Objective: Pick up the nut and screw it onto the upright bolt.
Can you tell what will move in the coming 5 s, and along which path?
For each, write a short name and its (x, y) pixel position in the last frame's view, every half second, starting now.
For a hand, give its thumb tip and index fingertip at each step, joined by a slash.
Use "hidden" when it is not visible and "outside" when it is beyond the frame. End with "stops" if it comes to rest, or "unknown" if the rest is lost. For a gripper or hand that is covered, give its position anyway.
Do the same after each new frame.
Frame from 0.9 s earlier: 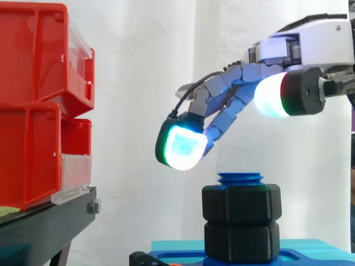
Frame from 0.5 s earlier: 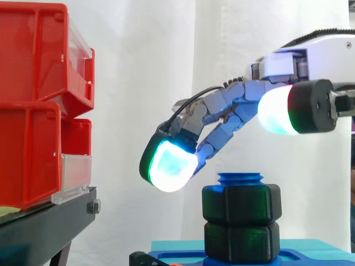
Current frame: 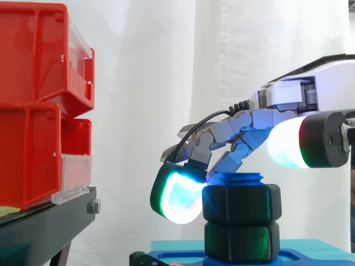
five-fingered robot hand: (270, 144)/(181, 219) (273, 151)/(191, 223) (275, 154)/(210, 225) (271, 145)/(208, 215) (264, 127)/(193, 196) (258, 117)/(179, 186) (252, 138)/(171, 212) (252, 157)/(173, 232) (257, 162)/(186, 236) (256, 151)/(192, 226) (255, 150)/(198, 224)

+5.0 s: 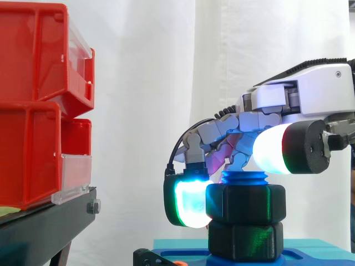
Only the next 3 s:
five-fingered robot hand: (255, 150)/(198, 224) (255, 151)/(202, 223) (258, 140)/(205, 214) (274, 128)/(220, 197) (314, 78)/(257, 138) (345, 36)/(300, 92) (354, 79)/(339, 128)

